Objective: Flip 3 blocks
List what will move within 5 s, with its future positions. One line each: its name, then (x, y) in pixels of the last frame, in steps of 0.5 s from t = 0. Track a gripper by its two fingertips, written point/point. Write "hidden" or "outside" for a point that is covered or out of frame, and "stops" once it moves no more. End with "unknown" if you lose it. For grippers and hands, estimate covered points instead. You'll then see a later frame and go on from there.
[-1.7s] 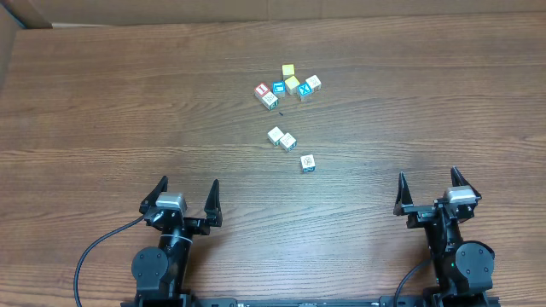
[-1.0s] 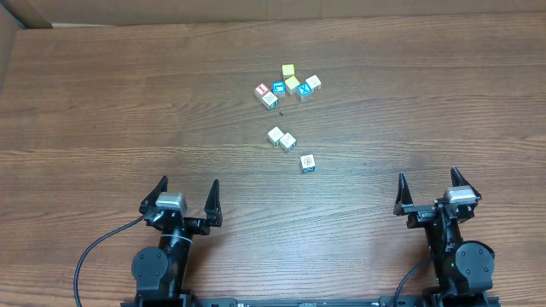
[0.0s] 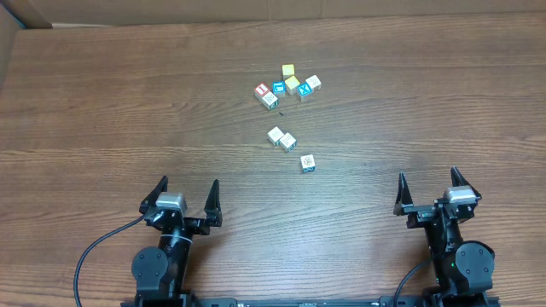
robot's right gripper: (403, 175)/(451, 170) (403, 175)/(451, 170) (403, 175)/(451, 170) (403, 175)/(451, 170) (403, 175)/(451, 170) (403, 175)/(451, 170) (403, 175)/(451, 170) (403, 174)/(452, 169) (397, 177)/(445, 169) (395, 177)/(442, 169) (392, 178)/(436, 171)

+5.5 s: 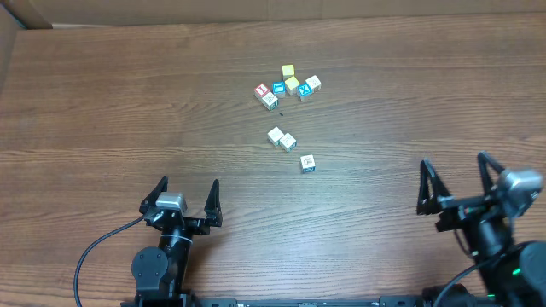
robot's right gripper: (426, 159)/(481, 152) (404, 116)/(456, 116) (383, 125)/(384, 125) (354, 138)/(381, 142) (330, 155)/(356, 154) (330, 158)/(359, 155) (336, 160)/(358, 158) (336, 154)/(355, 152) (324, 157)/(340, 157) (298, 166)/(319, 163) (304, 166)/(313, 165)

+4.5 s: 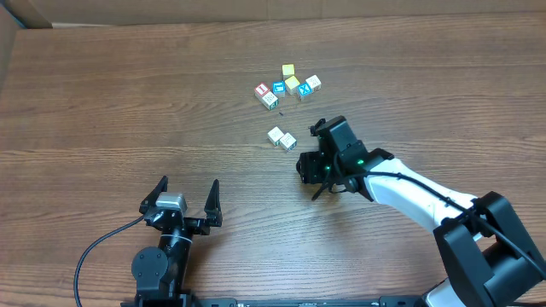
robot's right gripper: (298, 166)/(319, 163) (304, 166)/(313, 165) (294, 137)/(305, 137) (287, 186)/(303, 184) (275, 192)/(313, 191) (275, 206)/(295, 204) (281, 184)/(293, 183) (281, 176)/(315, 174) (278, 187)/(306, 187) (288, 185)/(310, 184) (295, 170)/(316, 170)

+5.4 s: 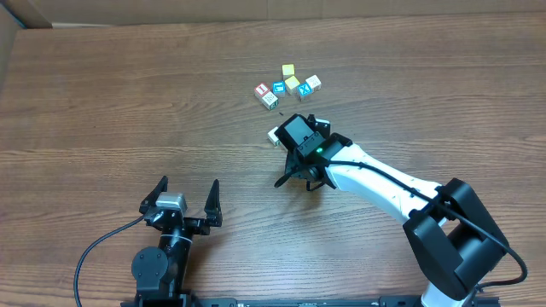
robot's right gripper: (295, 163)/(314, 166) (299, 163)/(320, 166) (304, 166)/(322, 172) (304, 165)/(318, 169) (303, 161)/(320, 164) (300, 160)/(316, 162) (295, 164)/(320, 166) (297, 170)/(319, 171) (302, 167)/(311, 168) (295, 168)/(305, 169) (301, 200)/(311, 200)

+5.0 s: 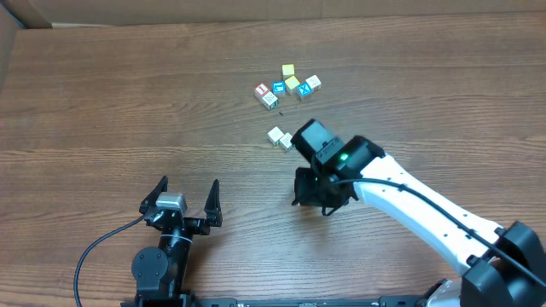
robot's right gripper: (301, 200)/(311, 200) (273, 213)/(300, 214) (277, 212)/(296, 211) (282, 229)/(282, 229) (283, 232)/(283, 232) (299, 222)/(299, 222) (290, 223)/(290, 223) (286, 224)/(286, 224) (291, 224)/(291, 224) (284, 232)/(284, 232) (299, 222)/(299, 222)

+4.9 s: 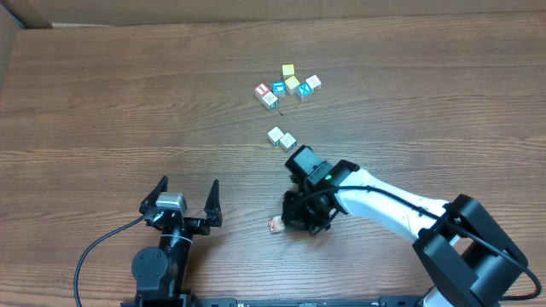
white block with red face: (276, 224) hidden hidden hidden hidden hidden hidden (305, 182) stops
robot's right gripper: (288, 227)/(288, 227) (306, 214)/(311, 215) (279, 219)/(304, 217) (288, 221)/(297, 220) (306, 189)/(315, 190) (302, 186)/(314, 187) (298, 187)/(320, 188) (289, 151)/(310, 152) (281, 141)/(305, 142) (296, 152)/(305, 152) (271, 179)/(281, 178)

